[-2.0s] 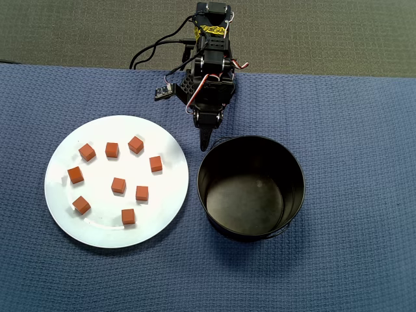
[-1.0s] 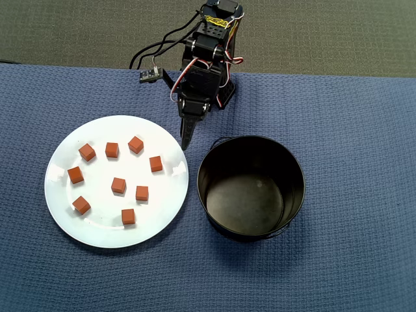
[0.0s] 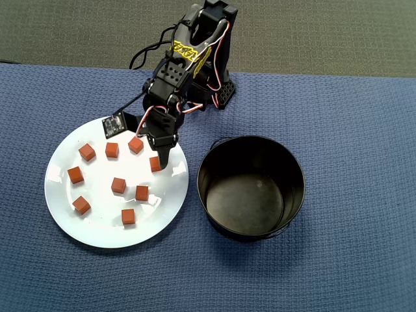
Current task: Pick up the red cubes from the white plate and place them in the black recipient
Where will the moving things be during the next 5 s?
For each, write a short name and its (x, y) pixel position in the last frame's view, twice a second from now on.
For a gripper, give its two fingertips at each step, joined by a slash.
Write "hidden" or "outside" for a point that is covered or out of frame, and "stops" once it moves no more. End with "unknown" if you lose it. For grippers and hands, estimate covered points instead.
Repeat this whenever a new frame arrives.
red cube: (155, 164) (155, 163) (154, 163) (153, 162) (196, 174) (239, 187) (254, 186) (262, 183) (269, 180) stops
gripper: (158, 151)/(160, 162) (152, 157)/(156, 167) (150, 161)/(152, 166) (150, 159)/(151, 161) (163, 158)/(163, 159) (231, 168)/(234, 173) (167, 164)/(170, 177) (137, 173)/(134, 190) (145, 180)/(143, 196) (147, 186)/(146, 195) (146, 188)/(146, 190)

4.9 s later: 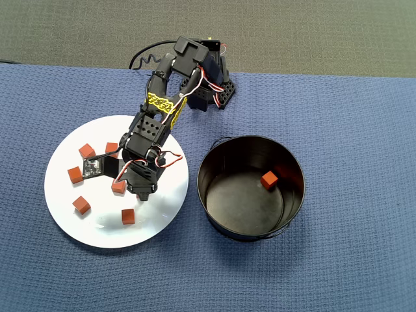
red cube: (142, 193) (164, 177) (214, 178) (263, 193) (255, 192) stops
red cube: (128, 216) (128, 216) (128, 216) (128, 216) (128, 216) (128, 216) (128, 216) (128, 213) (127, 200) (151, 195) (214, 201)
gripper: (146, 188)/(146, 191) (143, 175)/(143, 176) (217, 171)/(218, 173) (224, 175)/(232, 189) (144, 188)/(144, 204) (127, 201)/(126, 216) (127, 205)/(126, 218) (126, 207)/(126, 212) (126, 208)/(126, 210) (150, 178)/(150, 180) (242, 178)/(250, 189)

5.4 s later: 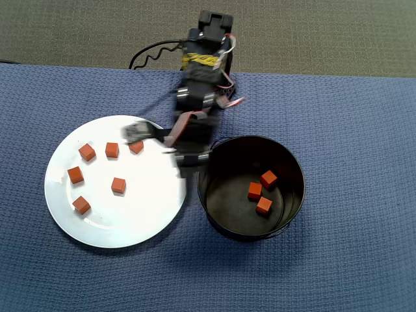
red cube: (118, 185) (118, 185) (118, 185) (119, 186) (120, 183) (166, 187) (212, 191) (239, 193) stops
gripper: (180, 181)/(184, 201) (126, 173)/(122, 187) (116, 175)/(111, 190) (116, 178)/(113, 188) (117, 181)/(117, 184) (123, 182)/(122, 184) (190, 174)/(191, 176) (206, 165)/(213, 181) (152, 144)/(162, 156) (138, 144)/(147, 154) (126, 142)/(136, 151)

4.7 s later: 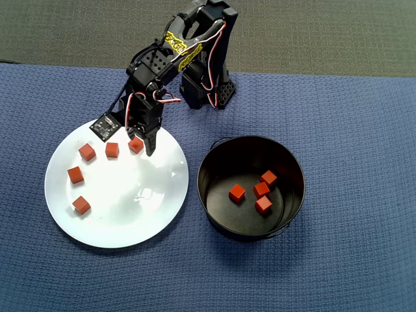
red cube: (261, 190) (261, 190) (261, 190) (261, 190) (262, 190) (267, 194) (272, 197) stops
red cube: (263, 205) (263, 205) (263, 205) (263, 205) (264, 206) (266, 209) (269, 213) stops
red cube: (136, 145) (136, 145) (135, 145) (151, 146) (171, 150) (205, 162) (239, 175) stops
red cube: (112, 150) (112, 150) (112, 150) (112, 150) (112, 150) (112, 150) (112, 150) (112, 150) (112, 150) (115, 150) (122, 149)
gripper: (133, 142)/(142, 152) (126, 142)/(135, 150) (125, 145)/(131, 151) (131, 143)/(132, 144) (178, 156)/(179, 157) (206, 156)/(221, 170) (123, 152)/(123, 163) (113, 144)/(112, 157) (113, 140)/(112, 154) (112, 143)/(111, 149) (114, 146)/(114, 148)

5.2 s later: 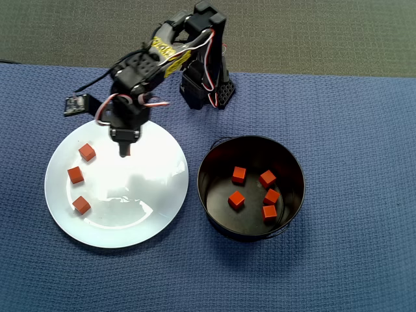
red cube: (237, 200) (238, 200) (239, 201) (239, 201) (239, 201) (239, 201) (239, 201) (239, 201) (240, 202) (244, 205) (247, 208)
red cube: (125, 149) (185, 166) (245, 184) (257, 187) stops
red cube: (87, 152) (87, 152) (87, 152) (87, 152) (87, 152) (87, 152) (86, 151) (85, 148) (103, 156) (147, 164) (190, 172)
gripper: (123, 147)/(123, 149) (187, 169)/(187, 171) (201, 164)/(214, 182) (112, 145)/(125, 162) (100, 151)/(113, 165) (89, 144)/(101, 158) (81, 146)/(93, 159) (77, 148)/(78, 149) (98, 153)/(99, 154) (179, 163)/(180, 165) (207, 168)/(221, 177)

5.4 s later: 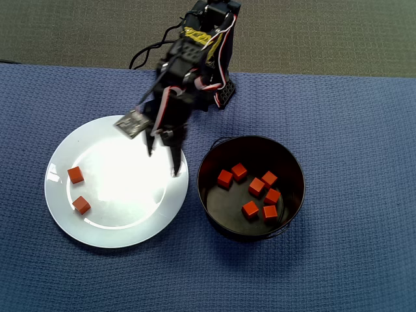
red cube: (75, 175) (75, 175) (75, 175) (75, 175) (75, 175) (75, 175) (75, 174) (76, 171) (94, 165) (138, 156) (165, 150)
gripper: (155, 161)/(170, 174) (111, 167)/(121, 182) (102, 164)/(106, 181) (92, 167)/(95, 182) (80, 168)/(82, 182) (76, 162)/(77, 174) (75, 163)/(76, 174) (73, 167)/(74, 173) (74, 165)/(74, 167) (101, 150)/(101, 152) (196, 151)/(196, 152)

